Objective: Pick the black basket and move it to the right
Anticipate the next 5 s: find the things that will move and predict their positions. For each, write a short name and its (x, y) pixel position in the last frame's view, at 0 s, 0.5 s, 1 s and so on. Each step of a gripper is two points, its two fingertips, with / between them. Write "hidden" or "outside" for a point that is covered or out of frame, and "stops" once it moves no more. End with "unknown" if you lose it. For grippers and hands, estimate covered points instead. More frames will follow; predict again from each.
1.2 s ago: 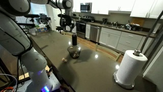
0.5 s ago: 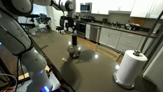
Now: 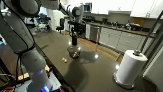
black mesh basket: (74, 52) (74, 52) (74, 52) (74, 52) (73, 52) (72, 52) (71, 51) (74, 45) (81, 41) (86, 42) (89, 44)
gripper: (78, 38)/(73, 36) (81, 45)/(75, 43) (83, 51)/(77, 48) (82, 53)/(76, 50) (81, 55)/(77, 53) (79, 56)/(77, 55) (77, 54)/(76, 54) (79, 46)/(79, 46) (86, 43)/(85, 42) (89, 45)/(89, 44) (92, 48)/(92, 48)

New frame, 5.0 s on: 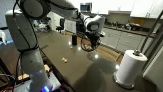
black mesh basket: (89, 44) (91, 48) (91, 52) (92, 54) (93, 56) stops
gripper: (92, 48)/(92, 48) (94, 52)/(94, 52) (94, 56)/(93, 56) (93, 59)/(93, 58) (94, 61)/(94, 60) (94, 62)/(94, 61) (95, 63)/(94, 59) (95, 60)/(94, 54) (94, 57)/(92, 51) (92, 55)/(90, 50) (90, 53)/(88, 49)

